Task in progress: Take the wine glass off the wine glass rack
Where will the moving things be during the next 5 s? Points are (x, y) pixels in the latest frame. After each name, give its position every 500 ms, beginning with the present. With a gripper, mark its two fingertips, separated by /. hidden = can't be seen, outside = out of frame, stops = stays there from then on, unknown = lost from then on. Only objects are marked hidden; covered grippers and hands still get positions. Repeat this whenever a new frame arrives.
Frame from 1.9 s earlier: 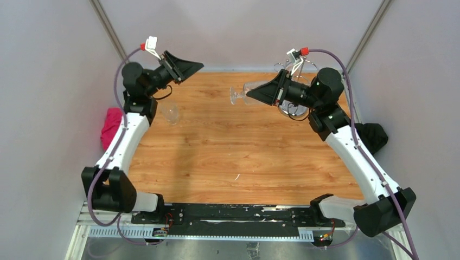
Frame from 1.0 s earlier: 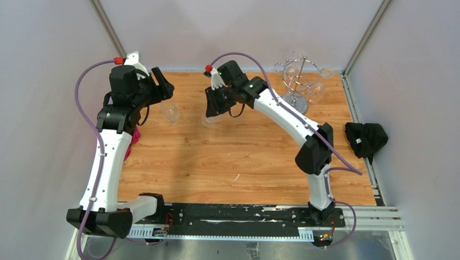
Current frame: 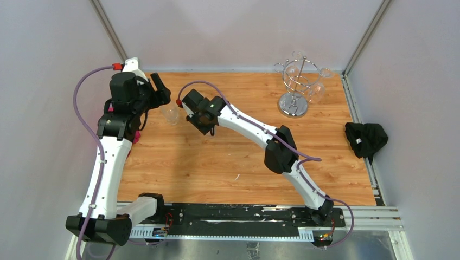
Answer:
robot's left gripper: (151, 95)/(169, 90) (151, 95)/(169, 91) (151, 95)/(169, 90) (151, 95)/(169, 90) (151, 95)/(170, 90) (151, 95)/(170, 90) (153, 95)/(173, 90) (179, 89)/(195, 85) (195, 85)/(209, 83) stops
robot's right gripper: (203, 132)/(206, 129) (204, 131)/(206, 129) (205, 133)/(208, 131) (206, 134)/(208, 132) (204, 135)/(209, 130) (202, 131)/(208, 125) (210, 113)/(218, 107) (285, 83)/(295, 83) (323, 83)/(327, 89) (333, 80)/(335, 85) (335, 73)/(336, 79)

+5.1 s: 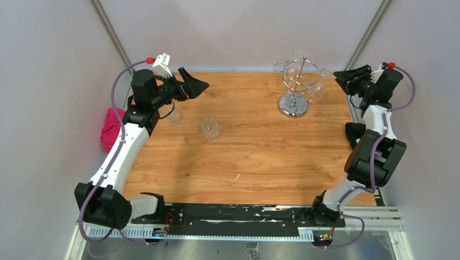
robot's right gripper: (335, 73)/(336, 79) (333, 72)/(333, 78) (331, 67)/(332, 71) (326, 69)/(326, 70) (326, 69)/(326, 70) (328, 69)/(328, 70) (329, 69)/(329, 72) (332, 71)/(332, 72) (332, 72)/(332, 72) (333, 70)/(333, 70) (341, 70)/(341, 70)

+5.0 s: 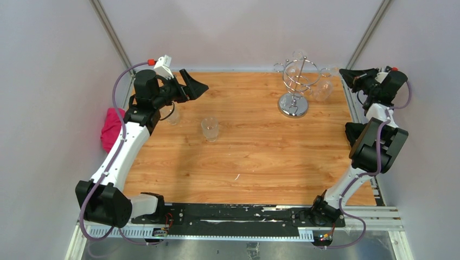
tall clear wine glass: (325, 85) (327, 87) (328, 97) (308, 115) (278, 119) (256, 89) (247, 75) (235, 78) (226, 81) (219, 82) (211, 82)
robot's left gripper: (193, 89)/(207, 86) (193, 89)/(208, 86) (194, 89)/(208, 86) (195, 91)/(208, 88) (195, 92)/(208, 89) (201, 96)/(213, 94) (211, 90)/(214, 89) (210, 87)/(209, 88) (209, 87)/(208, 88) (205, 88)/(203, 90) (200, 88)/(199, 90)
robot's right gripper: (341, 71)/(341, 71) (342, 71)/(342, 71) (341, 82)/(341, 82) (322, 101)/(322, 101) (281, 109)/(281, 109) (263, 75)/(263, 75) (262, 60)/(262, 60) (258, 62)/(258, 62) (244, 70)/(244, 70) (242, 66)/(242, 66) (236, 68)/(236, 68)

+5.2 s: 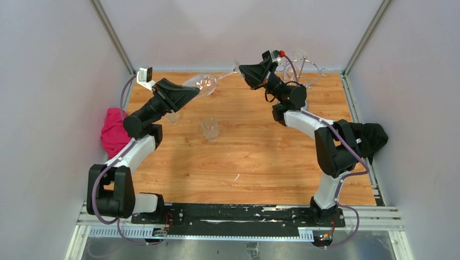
tall clear wine glass: (208, 83) (206, 84) (202, 84) (190, 77) (179, 77) (179, 91) (187, 107) (190, 111) stops
robot's left gripper: (200, 88)/(198, 90) (199, 89)/(197, 90) (196, 90)/(195, 92) (185, 76)/(187, 77) (176, 70)/(179, 70) (180, 89)/(183, 89) (189, 101)/(193, 101) (195, 106)/(198, 106) stops
robot's right gripper: (236, 68)/(236, 68) (236, 69)/(234, 71) (235, 74)/(226, 82) (231, 92)/(225, 100) (234, 97)/(228, 105) (245, 95)/(238, 102) (255, 92)/(258, 91) (260, 99)/(271, 97) stops

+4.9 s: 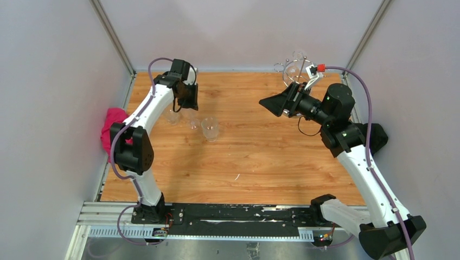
robot's left gripper: (194, 109)/(197, 109) (187, 109)/(196, 109) (187, 101)/(197, 101) (181, 76)/(195, 76) (194, 79)/(206, 82) (190, 77)/(203, 81) (187, 78)/(201, 82) (188, 79)/(202, 83) stops
robot's right gripper: (260, 100)/(272, 99) (260, 101)/(271, 99) (260, 101)/(271, 100) (262, 86)/(277, 85) (281, 66)/(302, 68) (291, 64)/(312, 66) (295, 61)/(312, 63) (299, 61)/(307, 62) (302, 62)/(305, 62) (303, 63)/(306, 63) (303, 67)/(306, 68)

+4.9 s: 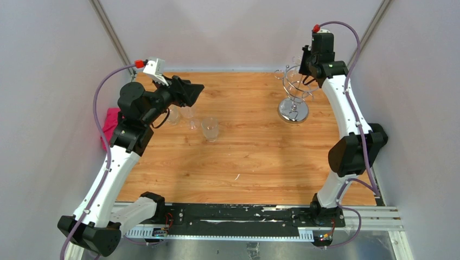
chrome wine glass rack: (297, 91) (296, 100) (289, 114) (280, 125) (276, 129) stops
clear stemmed glass: (294, 71) (293, 80) (283, 92) (270, 103) (265, 108) stops
robot's left gripper: (190, 81)/(203, 84) (190, 81)/(203, 84) (195, 81)/(207, 84) (197, 82)/(209, 85) (200, 85)/(211, 87) (206, 87)/(216, 89) (213, 80)/(223, 81) (236, 75)/(241, 74) (254, 92)/(258, 91) (261, 100)/(265, 99) (264, 96)/(266, 96)
robot's right gripper: (303, 68)/(306, 68) (302, 77)/(305, 77) (294, 90)/(297, 90) (279, 104)/(282, 103) (275, 109)/(278, 108) (275, 109)/(279, 108) (273, 106)/(289, 102) (298, 98)/(315, 96) (301, 100)/(317, 99) (304, 100)/(319, 99) (305, 102)/(318, 101)

